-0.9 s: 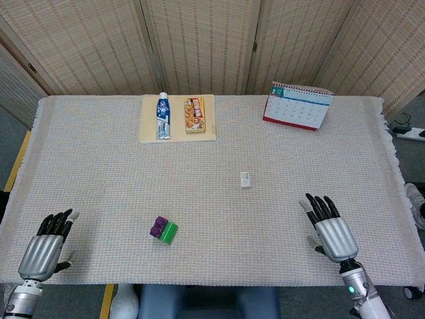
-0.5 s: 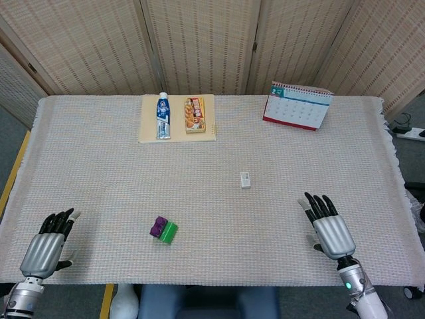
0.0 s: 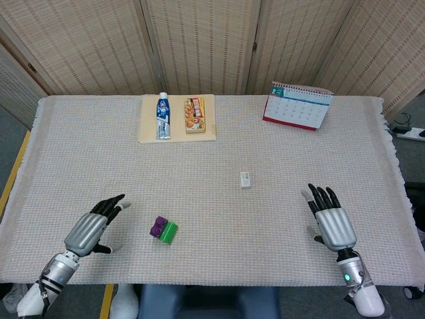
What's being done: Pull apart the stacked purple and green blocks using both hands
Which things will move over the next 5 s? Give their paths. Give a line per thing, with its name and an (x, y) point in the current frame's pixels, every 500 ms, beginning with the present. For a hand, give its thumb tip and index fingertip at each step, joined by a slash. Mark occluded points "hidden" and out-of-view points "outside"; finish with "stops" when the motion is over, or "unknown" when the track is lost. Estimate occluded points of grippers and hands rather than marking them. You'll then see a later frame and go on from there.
purple block: (159, 227) (159, 227) (159, 227) (159, 227) (158, 227) (158, 224) (158, 213) (161, 201) (163, 191) (164, 191) (171, 195)
green block: (168, 232) (168, 232) (168, 232) (168, 232) (168, 232) (168, 229) (170, 216) (174, 203) (177, 193) (179, 192) (185, 196)
left robot hand: (122, 245)/(130, 204) (160, 249)/(173, 211) (160, 244)/(175, 205) (155, 241)/(167, 207) (156, 241)/(166, 213) (155, 237)/(164, 212) (157, 226)/(163, 202) (162, 214)/(165, 189) (165, 204)/(167, 179) (167, 203)/(168, 178) (173, 207)/(175, 182)
right robot hand: (308, 227)/(301, 191) (311, 224)/(306, 188) (311, 225)/(306, 189) (311, 227)/(305, 190) (310, 227)/(305, 190) (302, 227)/(297, 191) (273, 228)/(270, 192) (236, 223)/(234, 185) (209, 216)/(209, 178) (198, 216)/(199, 178) (191, 212)/(190, 176)

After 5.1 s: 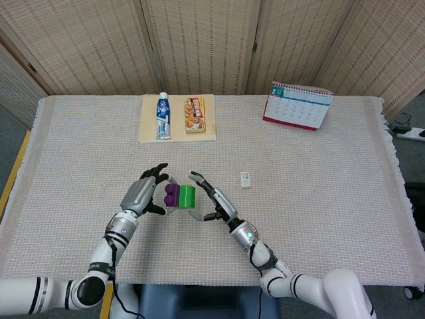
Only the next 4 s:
purple block: (172, 195) (175, 197) (173, 194) (161, 189) (150, 192) (150, 205) (157, 209) stops
green block: (187, 197) (191, 198) (193, 193) (203, 195) (221, 197) (254, 199) (263, 205) (266, 201) (266, 201)
left robot hand: (175, 208)/(176, 183) (177, 210)/(179, 185) (176, 206)/(177, 182) (164, 202)/(165, 177) (153, 204)/(154, 181) (152, 217)/(153, 194) (155, 221)/(157, 182) (139, 222)/(144, 180) (93, 223)/(94, 179)
right robot hand: (189, 211)/(189, 176) (191, 211)/(191, 185) (198, 205)/(197, 180) (209, 207)/(207, 183) (228, 208)/(225, 183) (261, 210)/(255, 187) (270, 218)/(263, 190) (285, 215)/(276, 178) (327, 209)/(324, 172)

